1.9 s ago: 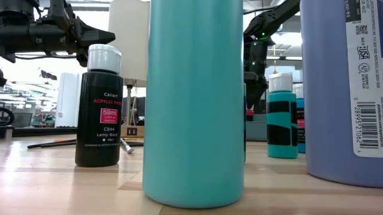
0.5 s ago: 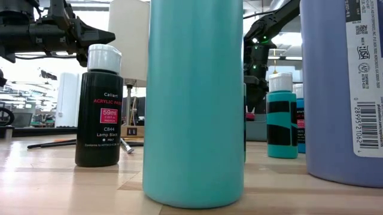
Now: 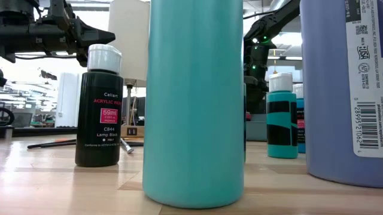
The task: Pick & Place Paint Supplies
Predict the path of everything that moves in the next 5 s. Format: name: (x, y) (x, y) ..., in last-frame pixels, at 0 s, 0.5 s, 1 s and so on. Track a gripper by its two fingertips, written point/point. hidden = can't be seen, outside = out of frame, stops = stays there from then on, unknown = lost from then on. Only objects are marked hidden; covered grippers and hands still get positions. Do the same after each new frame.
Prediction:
robot's right gripper: (248, 112)/(251, 112) (259, 91)/(264, 93) (282, 60)/(284, 66) (282, 56)/(280, 68) (293, 82)/(289, 90) (288, 79)/(284, 87) (298, 74)/(289, 85) (297, 74)/(288, 85) (303, 99)/(295, 105) (297, 94)/(288, 103) (296, 95)/(289, 102)

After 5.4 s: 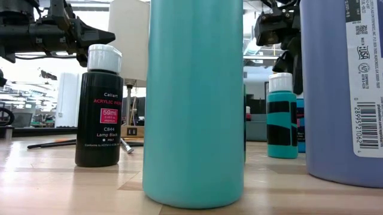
small blue paint bottle: (304, 119) (260, 87) (246, 86) (254, 107) (258, 119) (256, 120) stops
robot's right gripper: (291, 98)/(287, 101) (249, 57)/(248, 60) (259, 88)/(261, 89) (256, 105)/(257, 105) (254, 110)/(255, 111) (253, 110)/(255, 110) (252, 110)/(255, 110) (250, 113)/(253, 113) (253, 113)/(256, 114) (258, 94)/(261, 96) (279, 57)/(279, 64)

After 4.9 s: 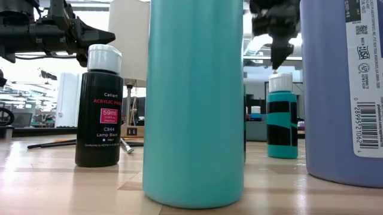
small dark green paint bottle: hidden hidden hidden hidden hidden hidden hidden hidden (266, 85) (269, 96) (271, 109)
robot's right gripper: (272, 64)/(274, 70) (308, 30)/(297, 47) (339, 84)/(320, 92) (339, 67)/(322, 80) (360, 69)/(337, 82) (367, 88)/(345, 96) (369, 89)/(356, 94) (319, 63)/(313, 67) (277, 69)/(277, 70) (270, 90)/(270, 91) (268, 103)/(269, 103)

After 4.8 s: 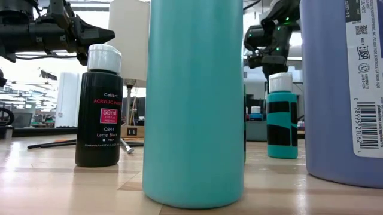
small dark green paint bottle: (272, 103) (269, 116) (268, 120) stops
robot's right gripper: (269, 98)/(270, 99) (268, 110)/(268, 110) (267, 111)/(268, 111) (267, 110)/(268, 111) (260, 72)/(262, 76) (258, 42)/(254, 51) outside/(268, 20) outside outside outside/(303, 1) outside/(315, 6)

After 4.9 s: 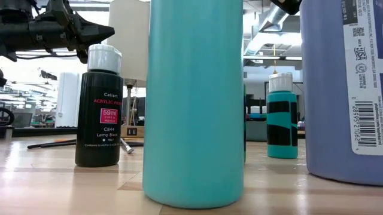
large purple paint bottle: (354, 76) (375, 81) (320, 57) (258, 47) hidden hidden hidden hidden hidden hidden hidden
robot's right gripper: outside/(314, 6) (367, 0)/(339, 20) outside/(312, 7) (254, 18)/(253, 21) (233, 61)/(233, 63) (227, 80)/(227, 81) (222, 91)/(222, 92) (218, 89)/(219, 90) (215, 83)/(217, 86) (212, 32)/(210, 41) outside

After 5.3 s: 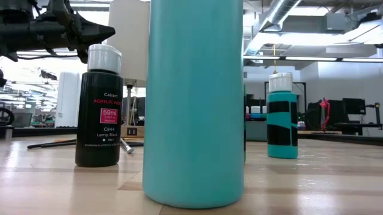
large teal paint bottle: (195, 81) (194, 81) (187, 81) (183, 81) (183, 81) (186, 59) (193, 22) (214, 4) (237, 36) (244, 67) (242, 89)
robot's right gripper: outside outside outside outside outside outside outside outside (242, 11)/(244, 14) (238, 59)/(241, 61) (239, 80)/(243, 82)

